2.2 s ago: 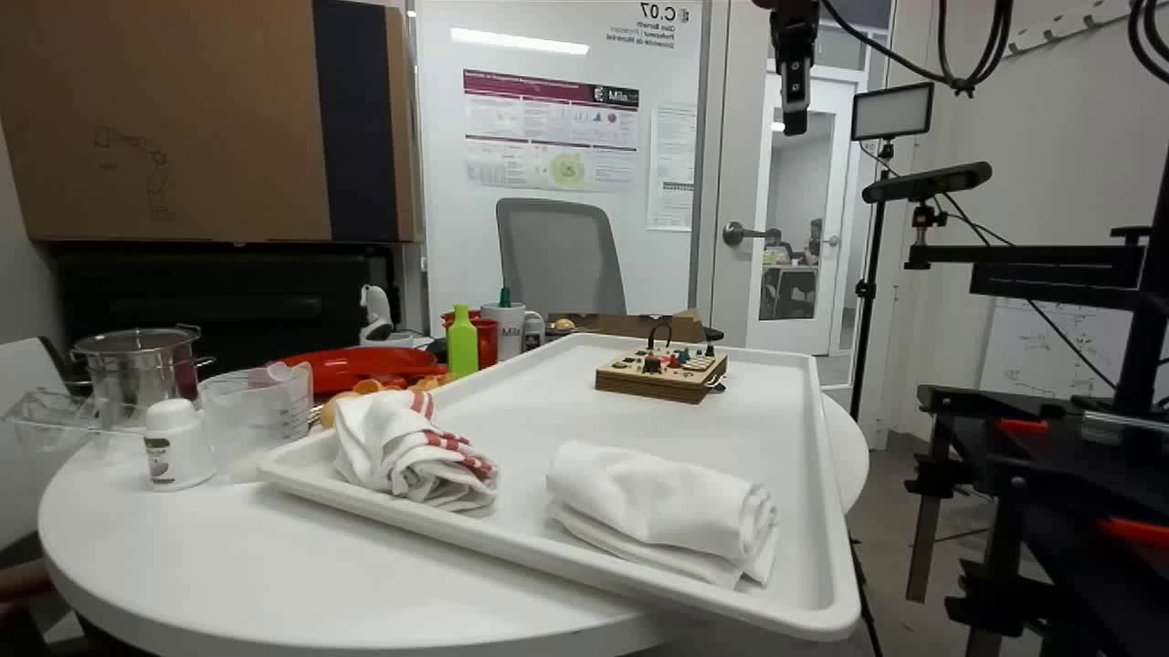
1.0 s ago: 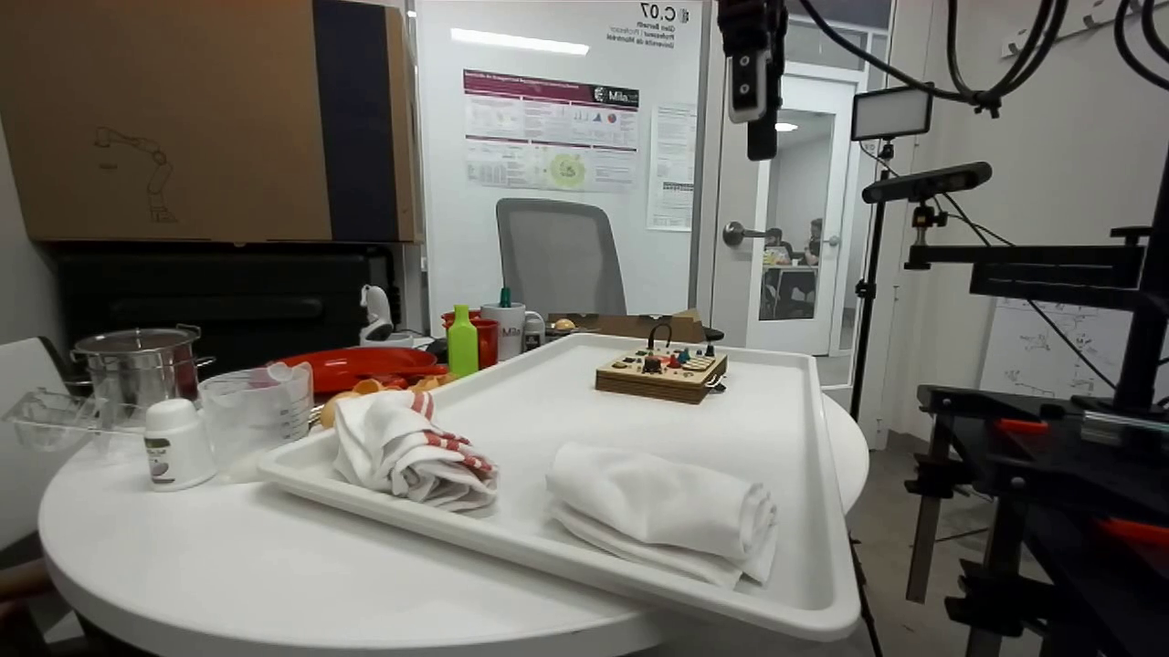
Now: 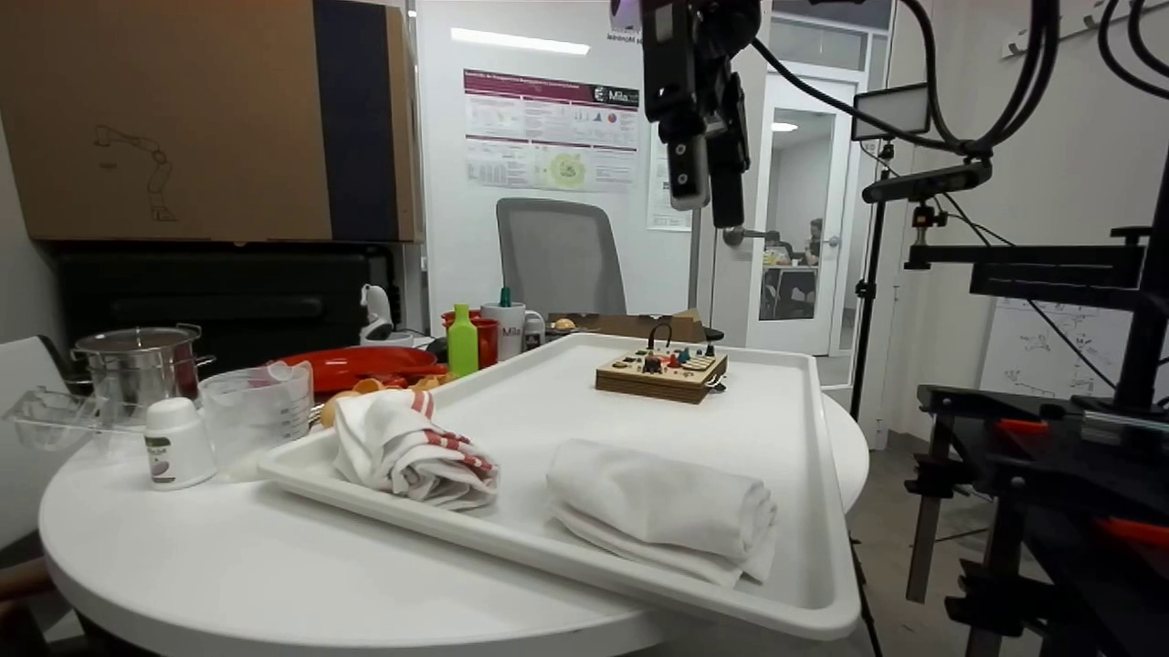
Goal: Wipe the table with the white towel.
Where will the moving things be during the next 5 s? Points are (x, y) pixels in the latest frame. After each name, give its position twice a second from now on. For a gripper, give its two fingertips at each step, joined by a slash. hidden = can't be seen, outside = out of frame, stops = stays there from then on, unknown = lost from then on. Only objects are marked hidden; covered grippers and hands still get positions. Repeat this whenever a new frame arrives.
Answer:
gripper: (725, 228)/(689, 213) (725, 256)/(688, 252) (714, 298)/(670, 312) (713, 367)/(681, 412) (704, 392)/(674, 443) (698, 397)/(675, 450) (689, 434)/(670, 473) (657, 461)/(640, 490) (659, 473)/(628, 534) (650, 505)/(639, 528) (645, 512)/(642, 521)

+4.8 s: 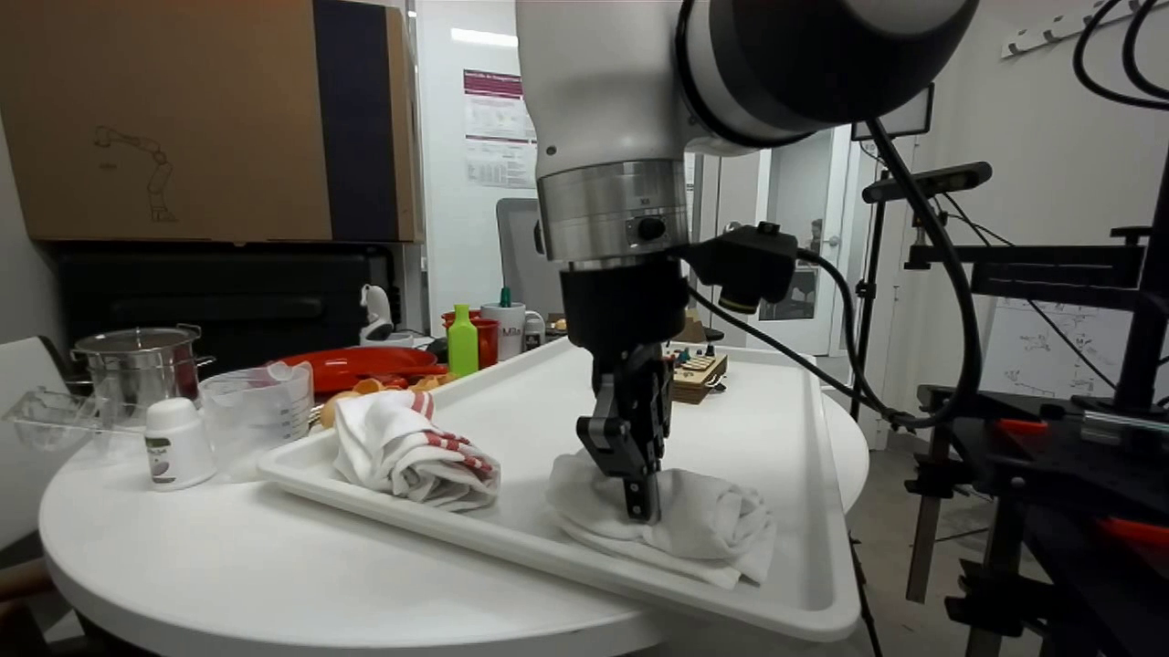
white towel: (661, 518) (659, 518) (645, 507) (646, 462) (648, 420) (650, 407) (632, 434) (619, 462) (618, 463) (632, 429) (648, 409)
gripper: (646, 512)/(642, 521) (643, 511)/(640, 519) (629, 500)/(626, 507) (624, 462)/(621, 468) (639, 418)/(637, 422) (645, 406)/(643, 410) (622, 433)/(620, 437) (606, 474)/(605, 481) (607, 468)/(606, 474) (624, 426)/(623, 431) (642, 408)/(640, 411)

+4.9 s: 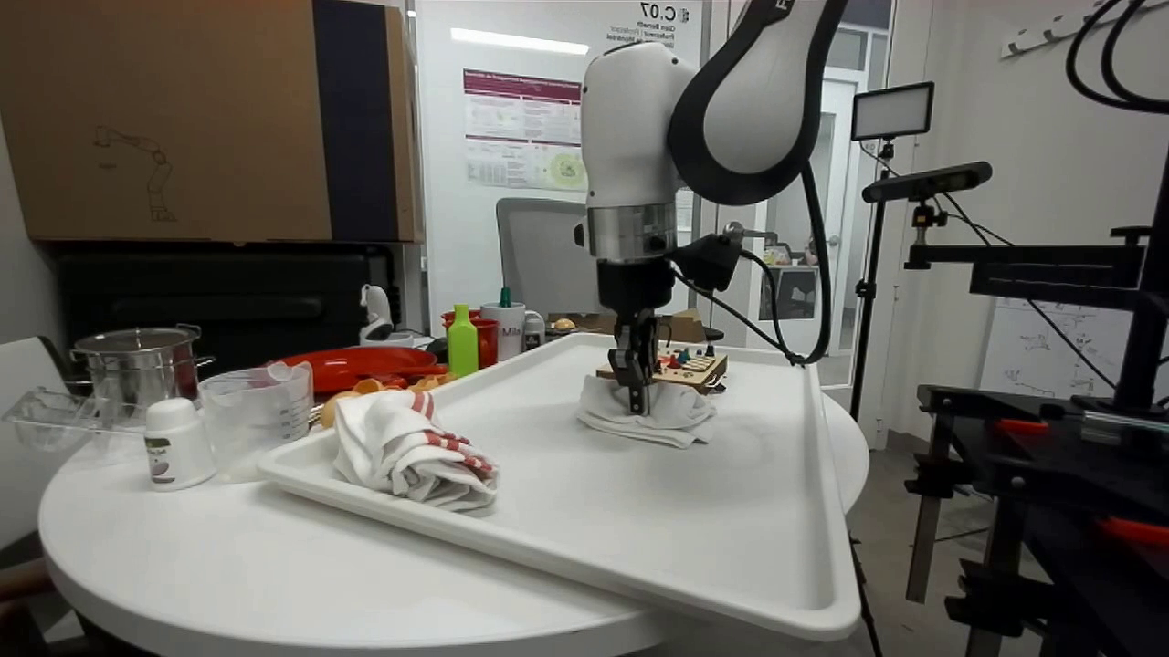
white towel: (647, 411) (650, 406) (628, 442) (606, 481) (618, 482) (653, 463) (679, 438) (688, 428) (693, 432) (694, 453) (683, 480)
gripper: (639, 411)/(637, 415) (642, 406)/(639, 410) (615, 436)/(614, 440) (600, 480)/(600, 487) (607, 487)/(606, 494) (647, 462)/(646, 468) (671, 437)/(670, 442) (683, 427)/(681, 431) (685, 429)/(684, 434) (690, 449)/(689, 455) (681, 471)/(681, 478)

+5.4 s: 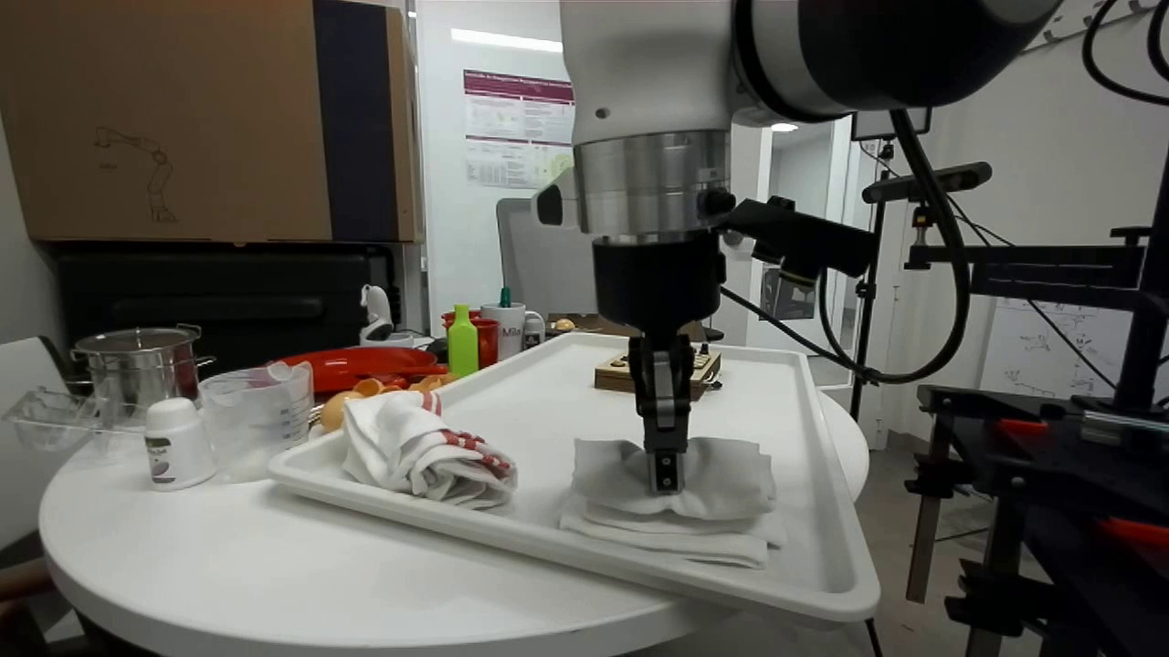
white towel: (674, 502) (664, 515) (651, 496) (641, 458) (622, 433) (596, 418) (566, 427) (553, 445) (566, 432) (583, 407) (583, 397)
gripper: (662, 482)/(663, 491) (653, 517)/(654, 527) (644, 502)/(645, 511) (632, 455)/(631, 461) (618, 428)/(616, 434) (588, 418)/(585, 423) (558, 425)/(555, 430) (542, 448)/(539, 455) (554, 433)/(551, 439) (586, 401)/(583, 406) (575, 397)/(572, 401)

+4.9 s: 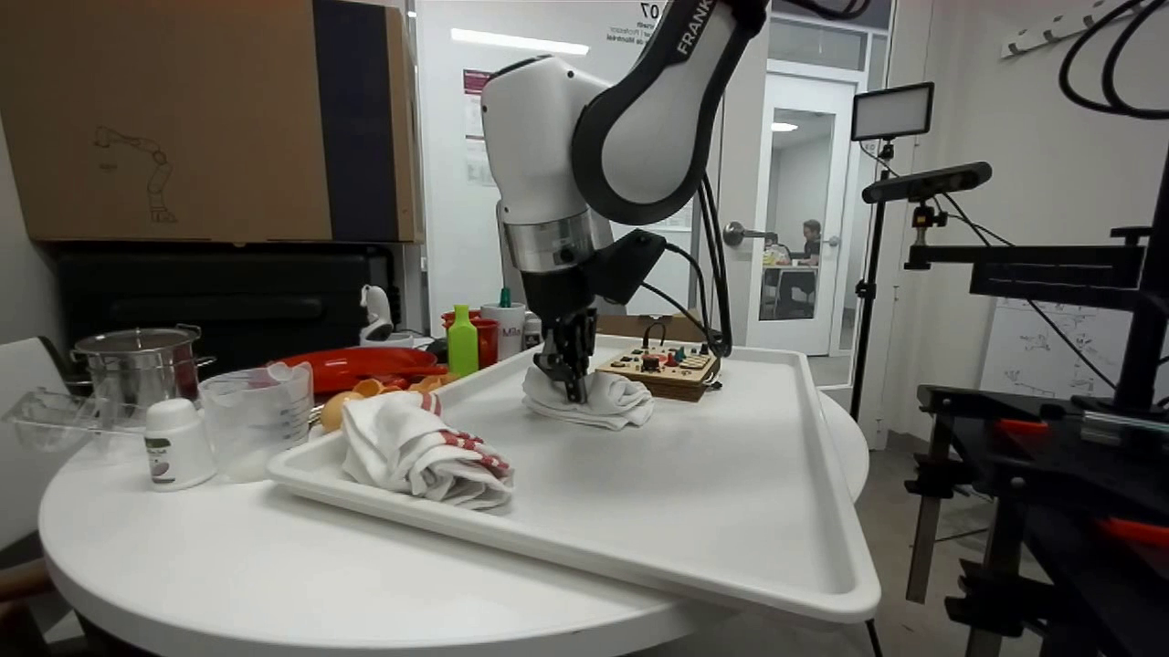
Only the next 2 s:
white towel: (588, 396) (552, 405) (525, 413) stops
gripper: (579, 397)/(576, 401) (540, 401)/(537, 406) (515, 413)/(512, 419) (517, 407)/(507, 423) (520, 358)/(486, 394)

